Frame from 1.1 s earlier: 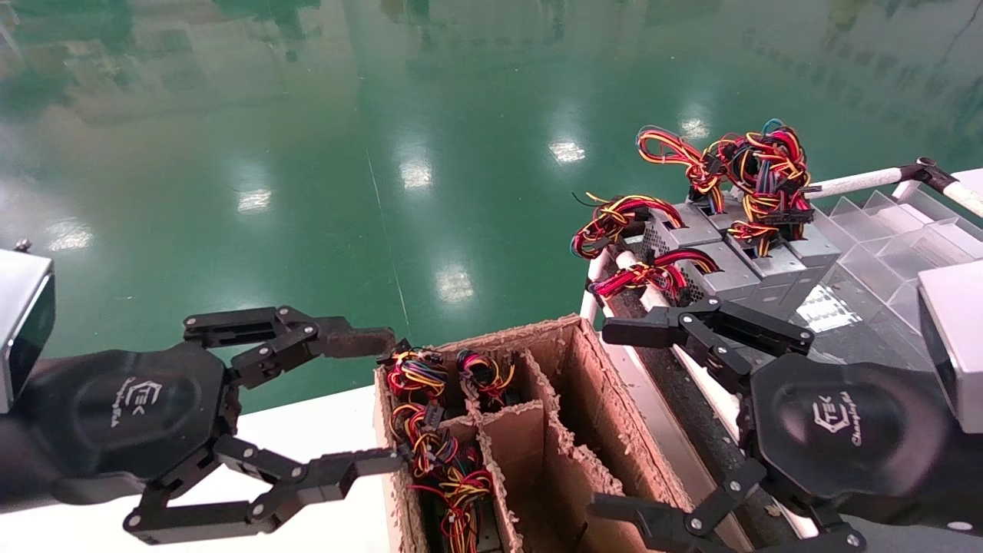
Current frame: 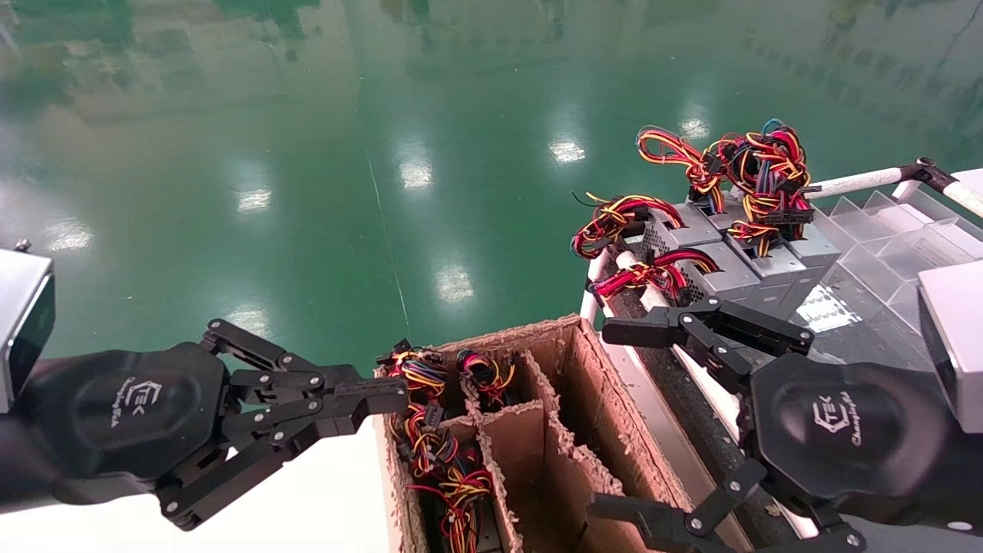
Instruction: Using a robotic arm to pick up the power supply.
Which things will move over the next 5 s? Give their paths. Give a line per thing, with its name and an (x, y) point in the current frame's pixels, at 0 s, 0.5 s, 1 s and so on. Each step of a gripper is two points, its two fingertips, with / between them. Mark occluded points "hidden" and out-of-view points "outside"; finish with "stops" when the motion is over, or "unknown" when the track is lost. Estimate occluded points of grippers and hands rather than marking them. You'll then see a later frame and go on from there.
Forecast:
gray power supply with colored cables: (445, 478) (445, 478) (445, 478) (445, 478) (445, 478) (445, 478) (445, 477) (445, 476) (453, 461) (461, 426) (512, 382)
robot's left gripper: (408, 402)/(408, 391) (407, 407)/(407, 386) (402, 436)/(402, 361) (384, 475)/(387, 334) (373, 493)/(378, 324) stops
robot's right gripper: (593, 501)/(602, 363) (592, 481)/(604, 354) (543, 448)/(562, 356) (452, 470)/(471, 386) (421, 488)/(440, 408) (422, 489)/(438, 422) (417, 469)/(427, 431) (416, 448)/(419, 434) (426, 401)/(429, 389) (442, 344)/(446, 332) (460, 255)/(465, 242)

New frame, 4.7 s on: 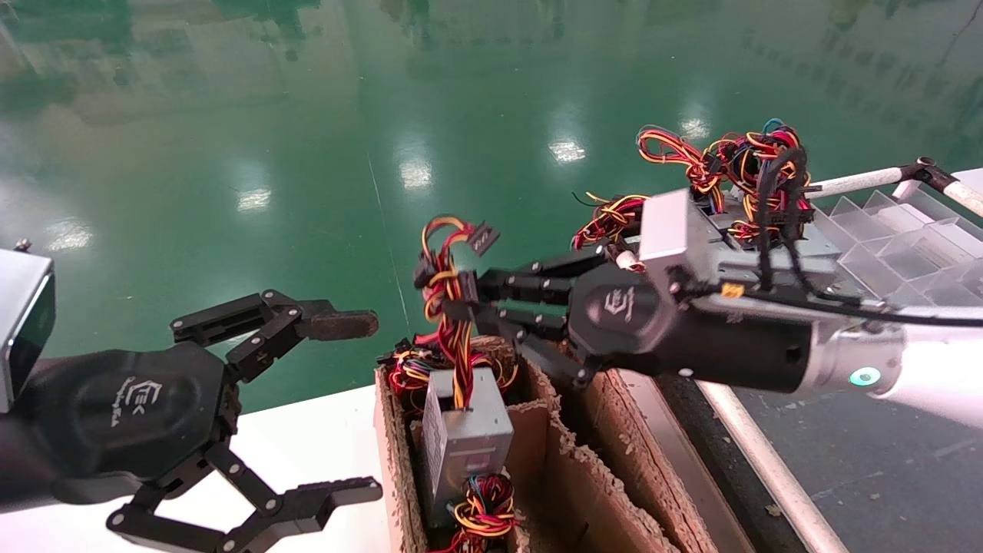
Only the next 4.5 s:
gray power supply with colored cables: (464, 410) (545, 363) (626, 316) (707, 269) (846, 313) (875, 363) (834, 369) (791, 344) (748, 320) (746, 336)
robot's right gripper: (449, 313)/(453, 301) (473, 210)/(478, 197) (565, 115)/(571, 101) (758, 113)/(765, 99) (950, 164)/(959, 152) (961, 248)/(969, 237) (851, 274)/(857, 264) (785, 252)/(791, 244) (760, 234)/(766, 225) (780, 239)/(791, 224)

